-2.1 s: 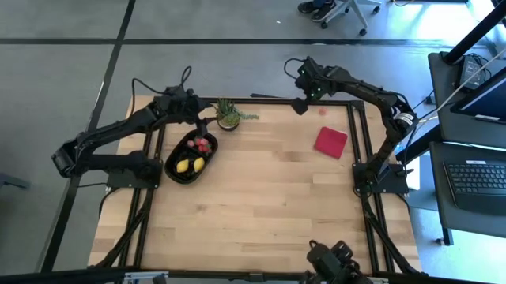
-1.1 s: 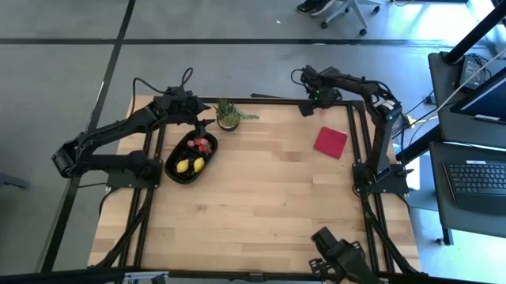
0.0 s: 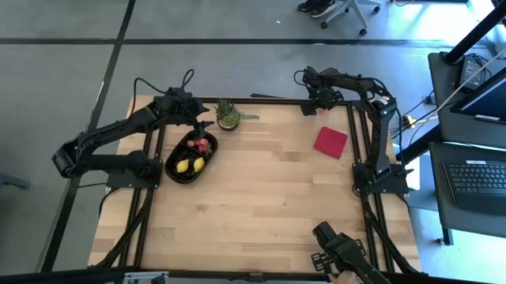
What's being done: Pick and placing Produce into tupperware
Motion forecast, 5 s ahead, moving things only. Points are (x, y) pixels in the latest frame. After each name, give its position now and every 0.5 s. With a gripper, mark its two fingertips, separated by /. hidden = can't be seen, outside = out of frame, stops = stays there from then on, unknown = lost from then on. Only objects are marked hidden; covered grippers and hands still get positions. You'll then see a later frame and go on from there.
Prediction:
small pink radish: (322, 112) hidden hidden hidden (228, 143) (227, 144) (226, 146) (225, 150) stops
robot's left gripper: (209, 111)/(214, 122) (209, 111)/(214, 122) (209, 112)/(213, 122) (219, 120)/(219, 132) (227, 130)/(224, 140) (230, 139)/(226, 147) (228, 140)/(224, 147) (230, 143)/(227, 150) (230, 146)/(227, 153) (230, 148)/(227, 155) (231, 149)/(226, 160)
robot's right gripper: (314, 117)/(327, 112) (317, 116)/(322, 114) (304, 114)/(307, 113) (258, 123)/(260, 121) (226, 144)/(227, 141) (226, 152)/(226, 149) (225, 152)/(226, 149) (226, 153)/(226, 151) stops

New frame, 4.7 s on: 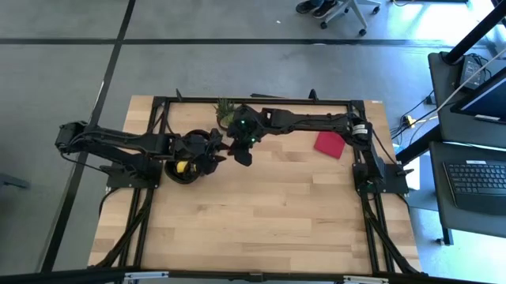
small pink radish: (225, 153) (224, 153) (223, 153) (222, 154) (220, 154) (214, 152) (208, 151) (205, 149) stops
robot's left gripper: (231, 149)/(226, 158) (231, 149)/(226, 160) (231, 149)/(226, 160) (230, 151)/(227, 157) (229, 151)/(228, 156) (227, 148)/(226, 151) (207, 137)/(208, 140) (200, 137)/(202, 142) (198, 135)/(201, 143) (209, 127)/(211, 136) (195, 122)/(197, 131)
robot's right gripper: (228, 156)/(228, 153) (227, 157)/(227, 154) (225, 159)/(225, 156) (225, 159)/(224, 157) (224, 159)/(224, 156) (239, 169)/(240, 162) (268, 158)/(272, 147) (281, 155)/(286, 144) (289, 155)/(294, 144) (281, 130)/(284, 117) (307, 126)/(311, 113)

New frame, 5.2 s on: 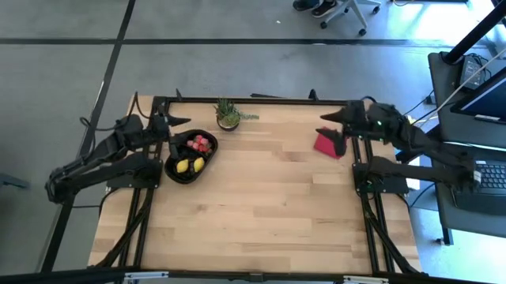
robot's right gripper: (315, 130)/(319, 117) (333, 138)/(336, 125) (335, 138)/(339, 126) (323, 140)/(327, 128) (320, 143)/(323, 130) (318, 146)/(320, 135) stops

